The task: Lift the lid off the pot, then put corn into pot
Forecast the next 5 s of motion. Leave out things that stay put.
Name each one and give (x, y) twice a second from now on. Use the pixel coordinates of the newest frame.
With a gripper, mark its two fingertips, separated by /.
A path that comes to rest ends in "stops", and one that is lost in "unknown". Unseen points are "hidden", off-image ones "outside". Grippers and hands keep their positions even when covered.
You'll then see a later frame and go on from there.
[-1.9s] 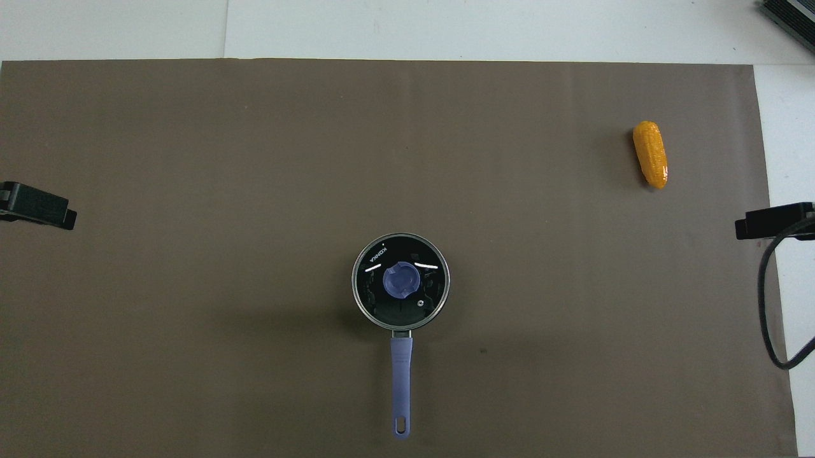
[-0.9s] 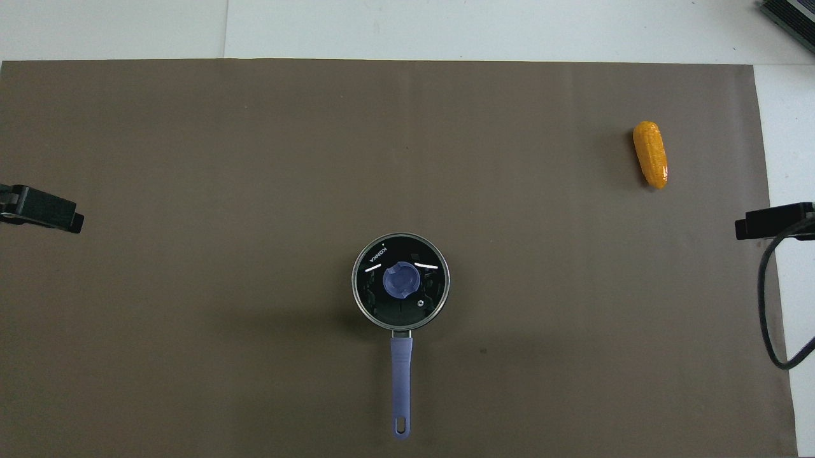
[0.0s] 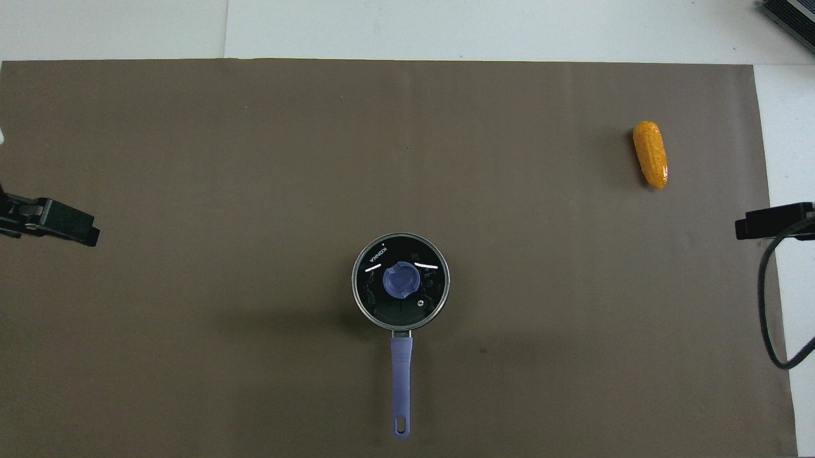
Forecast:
glass lid with blue knob: (401, 280) (401, 280) (401, 280) (401, 280) (401, 280) (401, 280) (401, 280) (401, 280) (399, 278) (380, 264) (294, 223)
robot's left gripper: (89, 237)/(18, 230) (167, 232)/(100, 227) (241, 229)/(177, 227) (324, 234)/(265, 236) (396, 247)/(342, 253) (430, 276)/(379, 282) (428, 278)/(377, 284) (424, 280)/(377, 284) (420, 283)/(385, 286) (407, 271)/(370, 274) (318, 215)/(276, 220)
robot's right gripper: outside/(743, 229) outside/(743, 229) outside/(743, 229) outside/(743, 229) outside/(745, 232) outside/(763, 235) (814, 196)/(742, 194) (713, 148)/(658, 147) (676, 141)/(628, 141) (670, 145)/(627, 147) (667, 147)/(624, 150)

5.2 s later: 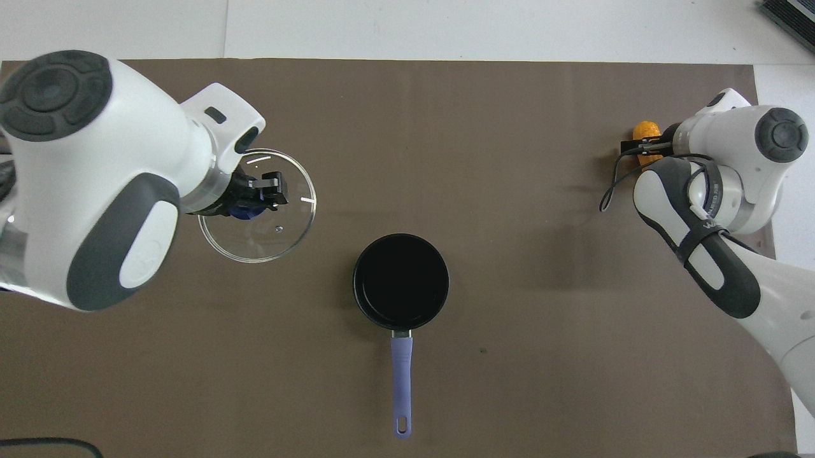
glass lid with blue knob: (257, 206) (149, 196) (65, 205) (92, 237) (128, 257) stops
yellow corn cob: (651, 154) (651, 154) (652, 152) (662, 142) (665, 153) (593, 179) (500, 209) (436, 246) (409, 276) (401, 287) (401, 289)
robot's left gripper: (275, 203)/(233, 208) (156, 190)/(116, 196) (54, 201)/(15, 206) (95, 234)/(60, 239) (133, 257)/(103, 261) (130, 250)/(83, 256) (121, 218)/(69, 221) (127, 207)/(69, 207) (121, 214)/(59, 213) (97, 227)/(30, 226) (83, 235)/(13, 233)
robot's right gripper: (668, 144)/(626, 147) (664, 140)/(629, 143) (654, 140)/(636, 142) (667, 123)/(648, 125) (675, 138)/(653, 138) (596, 167)/(573, 161) (509, 198)/(487, 188) (462, 223)/(440, 213) (430, 260)/(410, 252) (416, 271)/(397, 265) (416, 274)/(398, 268)

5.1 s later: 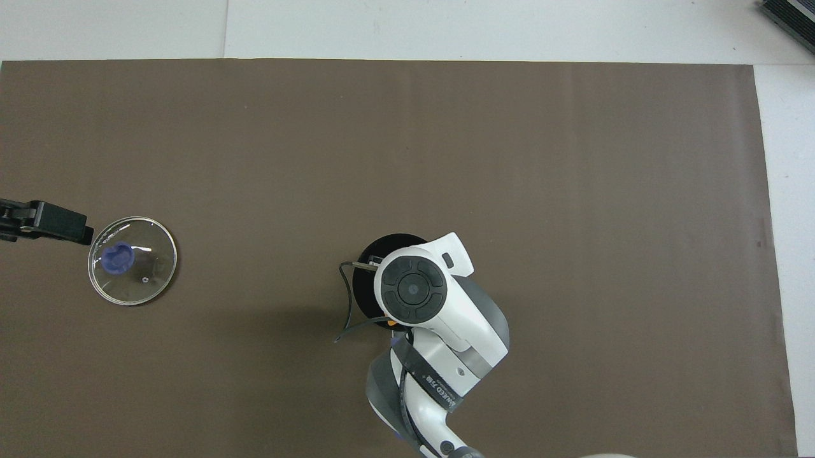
robot's right gripper: (416, 274)/(398, 269) (426, 276)/(384, 262) (495, 238)/(441, 227) (630, 217)/(568, 217) (722, 210)/(653, 210) (802, 211)/(724, 207) outside/(746, 213) outside/(741, 226) (813, 228)/(737, 225) (811, 222)/(736, 220) outside/(741, 220)

